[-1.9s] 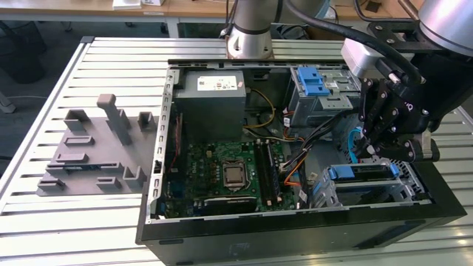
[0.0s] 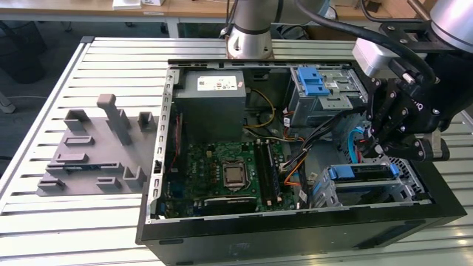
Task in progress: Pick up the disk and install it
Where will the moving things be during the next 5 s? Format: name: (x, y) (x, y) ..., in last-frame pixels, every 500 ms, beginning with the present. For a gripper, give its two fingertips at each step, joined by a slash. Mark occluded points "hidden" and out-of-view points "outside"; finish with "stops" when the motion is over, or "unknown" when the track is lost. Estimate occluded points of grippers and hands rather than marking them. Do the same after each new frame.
gripper: (370, 153)/(370, 153) (372, 153)/(373, 153) (374, 152)/(374, 153) (375, 152)/(375, 152) (376, 151)/(376, 151) (377, 151)/(377, 151) (378, 150)/(378, 150) (379, 150)/(379, 150) stops

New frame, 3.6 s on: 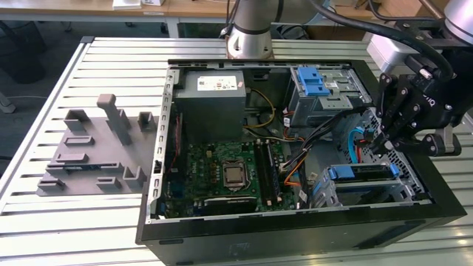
gripper: (379, 149)/(379, 150) (380, 149)/(380, 149) (381, 148)/(381, 148) (382, 147)/(382, 148) (383, 147)/(383, 147) (383, 146)/(383, 146) (384, 145)/(384, 145) (385, 144)/(385, 144) (386, 143)/(386, 143) stops

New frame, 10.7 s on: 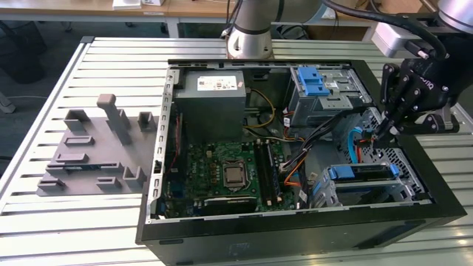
gripper: (383, 134)/(385, 138) (381, 135)/(385, 141) (380, 135)/(384, 143) (379, 136)/(384, 143) (379, 137)/(383, 144) (378, 138)/(383, 145) (378, 138)/(383, 146) (379, 140)/(382, 145) (379, 141)/(381, 144) stops

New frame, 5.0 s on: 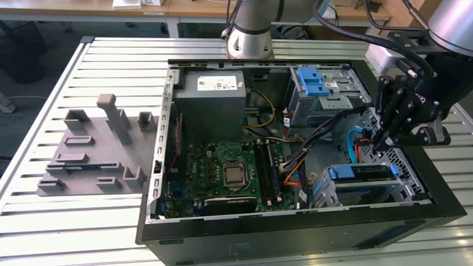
gripper: (380, 144)/(382, 147) (380, 144)/(381, 148) (380, 146)/(382, 149) (381, 149)/(382, 153) (380, 150)/(382, 154) (380, 151)/(382, 155) (380, 154)/(382, 158) (379, 155)/(381, 158) (379, 156)/(381, 160) stops

